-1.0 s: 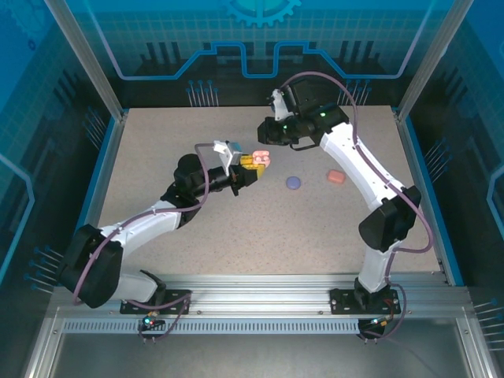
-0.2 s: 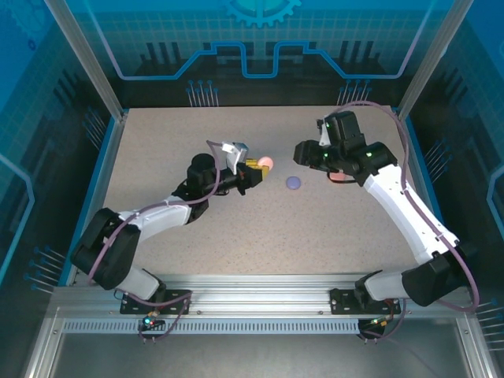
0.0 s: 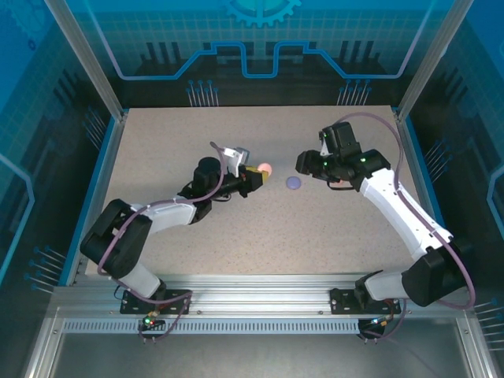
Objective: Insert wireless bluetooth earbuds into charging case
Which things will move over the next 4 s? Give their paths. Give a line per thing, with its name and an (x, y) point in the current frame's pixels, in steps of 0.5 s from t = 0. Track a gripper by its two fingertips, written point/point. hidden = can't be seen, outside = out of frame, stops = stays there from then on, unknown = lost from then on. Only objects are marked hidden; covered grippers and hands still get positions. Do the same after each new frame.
round pink charging case: (265, 170) (261, 190) (265, 192) stops
robot's left gripper: (265, 169)/(267, 171) (262, 190)/(265, 190) (258, 189)/(268, 188) (232, 169)/(252, 167) (200, 148)/(227, 152) (166, 165)/(195, 164) (162, 169)/(190, 169) (166, 176)/(193, 177) (167, 172)/(193, 173)
robot's right gripper: (303, 161)/(317, 167) (315, 163)/(330, 170) (318, 160)/(334, 167) (324, 154)/(351, 166) (345, 159)/(375, 170) (347, 175)/(375, 180) (337, 172)/(366, 175) (331, 174)/(358, 174) (330, 175)/(357, 174)

